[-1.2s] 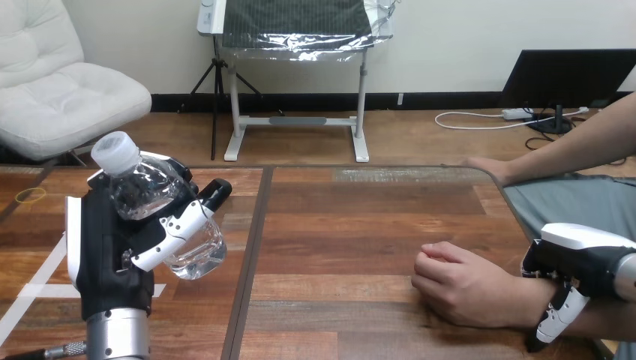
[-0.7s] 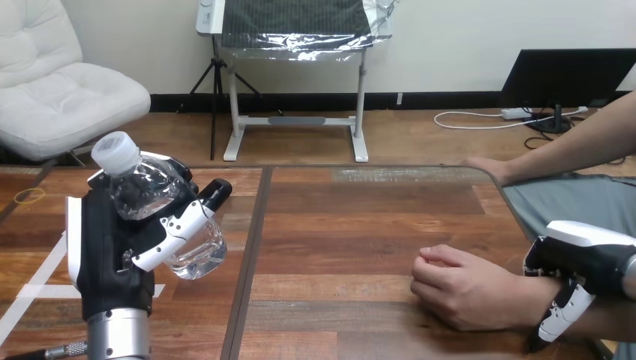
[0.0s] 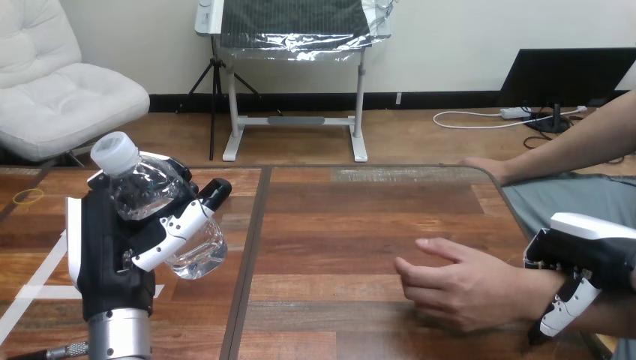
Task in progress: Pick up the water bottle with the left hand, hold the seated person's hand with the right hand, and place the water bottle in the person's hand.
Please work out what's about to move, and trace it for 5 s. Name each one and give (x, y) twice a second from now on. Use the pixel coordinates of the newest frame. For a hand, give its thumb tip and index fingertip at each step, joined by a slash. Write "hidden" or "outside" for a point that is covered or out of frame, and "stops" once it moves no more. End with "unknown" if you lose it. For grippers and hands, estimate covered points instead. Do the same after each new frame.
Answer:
clear water bottle with white cap: (162, 208) (164, 208) (165, 203) (179, 197) (201, 189) (223, 182) (252, 173) (282, 166) (294, 162) (302, 156) (309, 149)
left robot hand: (226, 185)/(187, 176) (228, 185)/(189, 176) (228, 181)/(191, 171) (239, 176)/(204, 165) (257, 170)/(224, 159) (274, 164)/(243, 153) (301, 158)/(272, 145) (329, 153)/(301, 139) (341, 149)/(314, 136) (349, 143)/(322, 130) (357, 137)/(330, 124)
right robot hand: (534, 339)/(528, 269) (532, 331)/(525, 262) (530, 328)/(523, 257) (527, 323)/(522, 252) (525, 318)/(520, 247) (523, 312)/(518, 242) (508, 302)/(504, 230) (488, 287)/(489, 217) (462, 276)/(460, 205) (443, 269)/(440, 198) (426, 264)/(422, 192)
person's left hand: (417, 242)/(396, 261) (416, 227)/(377, 261) (416, 217)/(373, 260) (415, 210)/(370, 257) (414, 205)/(368, 253) (413, 199)/(366, 250) (402, 189)/(354, 241) (388, 177)/(337, 233) (365, 162)/(313, 224) (356, 154)/(304, 213) (351, 147)/(298, 202)

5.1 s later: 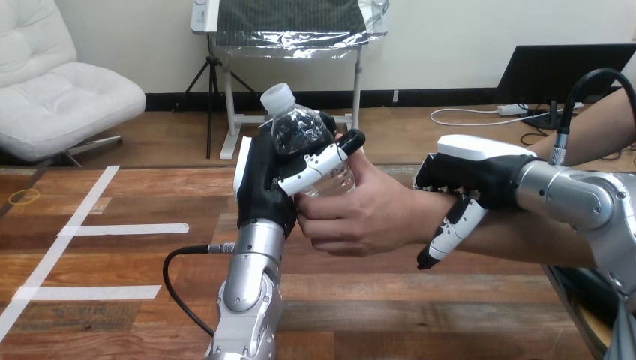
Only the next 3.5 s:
clear water bottle with white cap: (310, 148) (311, 145) (315, 138) (319, 136) (331, 133) (341, 141) (337, 154) (334, 161)
left robot hand: (359, 136)/(332, 123) (361, 132)/(334, 120) (366, 127)/(339, 115) (370, 126)/(343, 113) (384, 130)/(358, 107) (384, 127)/(376, 112) (361, 130)/(363, 117) (347, 131)/(356, 119)
right robot hand: (422, 263)/(418, 191) (419, 263)/(415, 191) (419, 263)/(415, 191) (422, 263)/(416, 190) (425, 266)/(419, 193) (426, 271)/(424, 197) (435, 269)/(423, 199) (440, 268)/(422, 201)
person's left hand: (350, 146)/(297, 200) (348, 141)/(298, 197) (353, 139)/(303, 193) (357, 138)/(306, 191) (364, 134)/(312, 191) (374, 142)/(319, 196) (371, 154)/(320, 203) (369, 161)/(321, 208)

